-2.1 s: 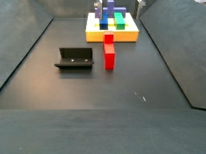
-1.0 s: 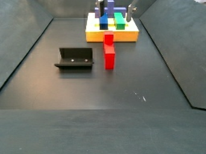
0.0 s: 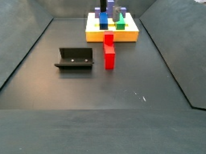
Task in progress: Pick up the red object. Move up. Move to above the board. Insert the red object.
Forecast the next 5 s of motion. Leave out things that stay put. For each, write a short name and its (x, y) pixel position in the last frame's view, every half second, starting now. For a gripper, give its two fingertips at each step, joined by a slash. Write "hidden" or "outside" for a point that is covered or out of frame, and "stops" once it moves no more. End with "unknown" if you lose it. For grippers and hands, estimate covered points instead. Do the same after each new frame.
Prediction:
red three-pronged block: (109, 50) (109, 50) (109, 50) (109, 50) (109, 50) (109, 50) (109, 49) (108, 49) (108, 50) (109, 36) (110, 12)
gripper: (103, 11)/(115, 20) (102, 19)/(106, 28) (104, 26)/(105, 36) (105, 31)/(106, 42) (107, 33)/(108, 43) (107, 33)/(108, 44) (107, 34)/(108, 39) (107, 35)/(107, 40) (107, 36)/(108, 41) (108, 24)/(108, 29) outside

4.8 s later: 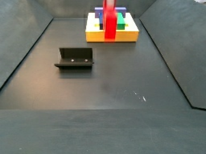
red three-pronged block: (110, 19) (111, 1) hidden hidden hidden hidden hidden hidden (111, 2) (112, 5) (111, 7)
gripper: (108, 7)/(109, 10) outside outside outside outside outside outside outside outside outside outside

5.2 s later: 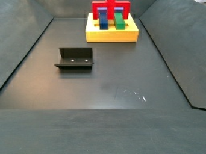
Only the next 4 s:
red three-pronged block: (111, 7) (111, 7) (112, 7) (113, 8) (113, 11) (112, 13) (112, 14) (112, 16) (112, 20)
gripper: outside outside outside outside (108, 4)/(116, 3) (107, 6)/(116, 5) (107, 6)/(116, 6) (107, 9)/(115, 9) (107, 13)/(115, 13)

